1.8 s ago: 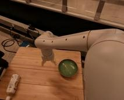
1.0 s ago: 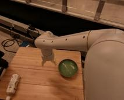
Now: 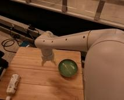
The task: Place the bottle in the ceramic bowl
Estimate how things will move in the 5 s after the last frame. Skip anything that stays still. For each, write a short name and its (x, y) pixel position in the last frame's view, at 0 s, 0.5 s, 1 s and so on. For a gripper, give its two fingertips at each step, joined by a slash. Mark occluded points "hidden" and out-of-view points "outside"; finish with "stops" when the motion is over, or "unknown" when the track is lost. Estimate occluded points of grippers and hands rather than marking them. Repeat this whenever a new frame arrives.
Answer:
robot's right gripper: (44, 66)/(56, 64) (43, 65)/(55, 63) (33, 61)/(44, 58) (27, 61)/(39, 58) (27, 62)/(39, 59) (14, 64)/(26, 59) (10, 66)/(22, 60) (8, 68)/(21, 62) outside/(14, 72) outside/(12, 75) (2, 83)/(16, 77)

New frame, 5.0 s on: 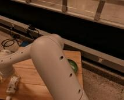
white-labeled plastic bottle: (13, 86) (13, 86) (13, 86) (13, 86) (12, 86) (11, 86) (14, 84) (24, 77) (33, 73) (37, 71) (44, 66)
robot's right gripper: (2, 83)/(16, 77) (6, 84)/(20, 79) (4, 85)/(18, 80) (4, 86)/(18, 81) (3, 88)/(17, 83) (8, 86)/(14, 84) (12, 83)/(14, 83) (22, 73)/(24, 73) (34, 69)/(36, 69) (34, 68)/(36, 68) (40, 59)/(42, 59)

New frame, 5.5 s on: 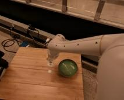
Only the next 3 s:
white-labeled plastic bottle: (51, 62) (50, 60) (50, 59) (55, 59) (67, 62) (68, 63) (69, 63)
robot's right gripper: (50, 58)/(52, 58) (53, 60)/(55, 60) (48, 58)/(49, 58) (54, 55)/(56, 55) (67, 59)/(69, 59) (67, 59)/(73, 61) (64, 58)/(76, 62)

